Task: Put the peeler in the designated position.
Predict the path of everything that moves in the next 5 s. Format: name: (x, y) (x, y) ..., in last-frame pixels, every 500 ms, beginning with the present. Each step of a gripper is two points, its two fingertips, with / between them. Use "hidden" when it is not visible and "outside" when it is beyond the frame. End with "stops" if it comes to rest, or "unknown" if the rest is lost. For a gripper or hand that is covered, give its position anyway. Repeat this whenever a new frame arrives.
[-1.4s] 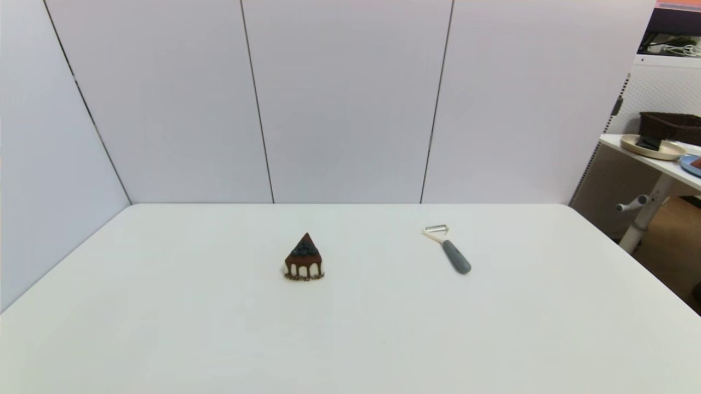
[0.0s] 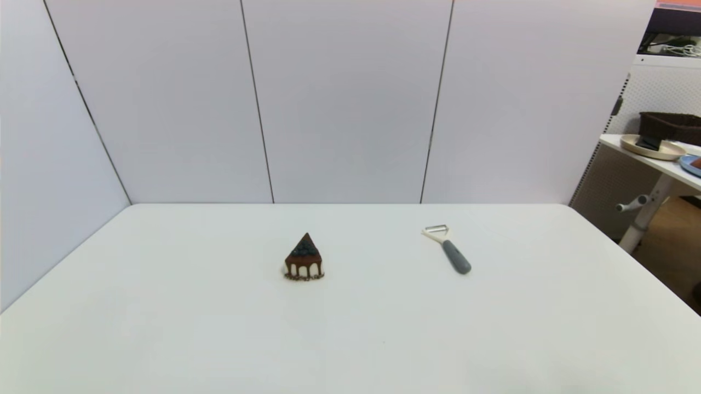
peeler with gray handle: (450, 251) (450, 251) (450, 251) (450, 251) (450, 251) (450, 251) (451, 251) (453, 251) (455, 248) (452, 226) (415, 209)
robot's right gripper: outside outside (521, 78)/(573, 77) (436, 177)/(479, 170) (427, 225)/(467, 216) (433, 247)/(473, 237) (435, 253)/(475, 242) (444, 251)/(467, 245) (456, 251)/(461, 249) (451, 227)/(457, 225) (413, 210)/(419, 209)

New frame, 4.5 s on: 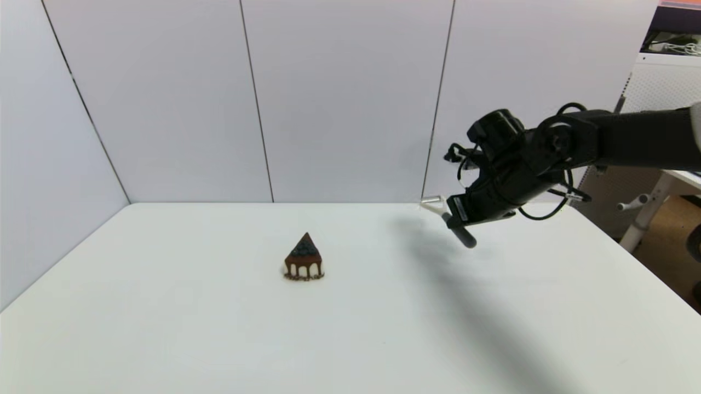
peeler with gray handle: (451, 224) (413, 210) (375, 228) (366, 247) (356, 255) (353, 260) (350, 266) stops
robot's right gripper: (450, 225)/(456, 224) (409, 211)/(415, 209) (372, 228)/(379, 228) (363, 249)/(369, 248) (353, 257)/(360, 256) (349, 262)/(356, 261) (341, 265)/(362, 260) (338, 226)/(376, 221) (409, 115)/(459, 114) (620, 181)/(654, 155) (700, 363)/outside

